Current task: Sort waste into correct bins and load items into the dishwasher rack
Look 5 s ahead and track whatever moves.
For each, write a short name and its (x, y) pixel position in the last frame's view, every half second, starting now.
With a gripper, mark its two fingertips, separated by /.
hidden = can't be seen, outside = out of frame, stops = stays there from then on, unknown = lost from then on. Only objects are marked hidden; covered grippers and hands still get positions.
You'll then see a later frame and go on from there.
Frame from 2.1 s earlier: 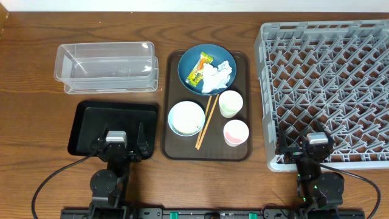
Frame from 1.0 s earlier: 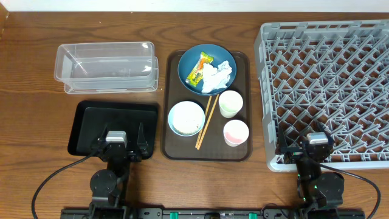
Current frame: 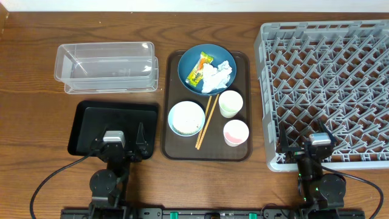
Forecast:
robot's left gripper: (110, 125)/(141, 125) (111, 126)/(142, 125) (126, 120)/(156, 119) (124, 128)/(155, 127) (123, 96)/(154, 96) (153, 40)/(184, 47) (181, 48)/(207, 52) (205, 66)/(229, 71) (207, 72)/(228, 76) (209, 74)/(229, 79) (206, 76)/(222, 79)
robot's right gripper: (282, 124)/(317, 120) (286, 117)/(321, 115) (283, 107)/(319, 104) (283, 106)/(318, 103) stops

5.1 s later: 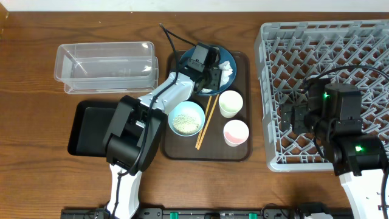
crumpled white napkin: (216, 77) (210, 65) (170, 54) (135, 58) (137, 69) hidden (136, 68) stops
yellow snack wrapper: hidden (199, 69) (199, 69) (199, 69) (199, 69) (199, 69) (198, 69) (196, 68) (194, 59) (153, 43) (125, 50)
robot's left gripper: (208, 76)/(220, 78) (210, 73)/(210, 73) (151, 40)/(152, 40) (127, 62)/(136, 59) (132, 44)/(148, 41) (185, 54)/(200, 59) (191, 68)/(204, 73) (194, 73)/(200, 76) (196, 72)/(197, 73) (148, 47)/(148, 48) (121, 58)/(124, 58)

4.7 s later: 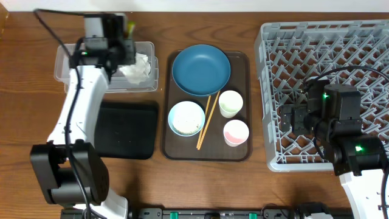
yellow snack wrapper: (127, 37) (124, 58) (123, 67) hidden (123, 67) stops
light blue bowl: (187, 119) (187, 119) (187, 119) (187, 119) (187, 119) (187, 119) (186, 118) (186, 117) (185, 114) (163, 110) (142, 113)
white rice: (187, 122) (187, 122) (187, 122) (187, 122) (187, 122) (187, 122) (186, 121) (186, 120) (185, 117) (162, 114) (139, 117)
robot's left gripper: (125, 48)/(126, 48) (118, 61)/(130, 60) (111, 52)/(127, 51) (138, 82)/(159, 82) (167, 95)/(188, 97) (197, 109)/(214, 113) (201, 120)/(211, 122) (204, 122)/(205, 122) (204, 118)/(205, 119) (181, 110)/(181, 110) (152, 108)/(153, 107)

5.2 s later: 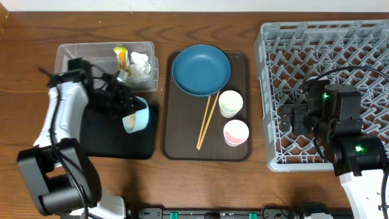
light blue bowl: (134, 114) (131, 113) (133, 109) (131, 108) (129, 110) (132, 112) (147, 106) (182, 113) stops
white rice: (130, 119) (123, 127) (127, 130) stops
robot's left gripper: (145, 106)/(145, 106) (132, 102)/(132, 102) (129, 98)/(129, 98) (127, 98)/(127, 98) (124, 98)/(124, 98) (130, 102)/(130, 101) (160, 103)/(161, 103) (198, 117)/(199, 117) (194, 120)/(204, 125) (203, 108)/(216, 116) (224, 128)/(235, 136)

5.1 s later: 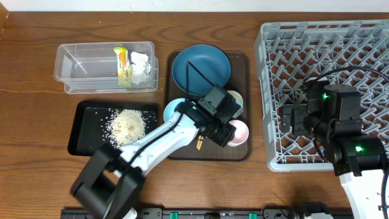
pink cup: (236, 133) (227, 145) (216, 99) (230, 88) (231, 92) (231, 95) (233, 97) (236, 99) (237, 99) (237, 97) (283, 84)
robot's left gripper: (225, 132)/(234, 139) (222, 141)/(222, 141) (210, 95)/(211, 96) (226, 91)/(226, 91) (228, 96)/(228, 95) (228, 99)/(228, 99) (229, 101)/(229, 101) (235, 105)/(235, 105) (234, 104)/(235, 104) (231, 100)/(234, 99) (191, 103)/(199, 100)
robot's right gripper: (280, 110)/(315, 107) (282, 110)/(317, 107) (291, 104)/(327, 106) (242, 119)/(260, 105) (236, 107)/(249, 84) (234, 117)/(238, 87) (235, 116)/(237, 88) (235, 113)/(237, 91) (235, 111)/(237, 92) (237, 107)/(242, 94) (273, 95)/(286, 91)

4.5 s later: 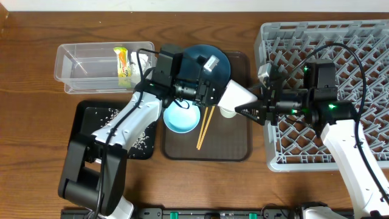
pink cup: (237, 97) (283, 84) (345, 88) (388, 107) (388, 125) stops
pale green cup: (230, 103) (230, 103) (230, 103) (230, 103) (230, 103) (230, 103) (230, 103) (228, 104) (225, 104) (222, 105) (221, 96)
robot's left gripper: (231, 100)/(234, 99) (191, 103)/(199, 100) (164, 94)/(174, 94) (163, 94)/(173, 94) (161, 97)/(172, 97) (161, 98)/(172, 97) (178, 87)/(189, 89) (213, 87)/(223, 92) (217, 102)/(221, 103) (215, 107)/(215, 107) (199, 73)/(199, 72)
robot's right gripper: (237, 107)/(242, 94) (273, 95)/(286, 91) (350, 81)/(371, 89) outside outside (385, 104)/outside (379, 61)/outside (322, 60)/(353, 68) (321, 60)/(353, 68) (319, 64)/(352, 71) (283, 82)/(304, 79)

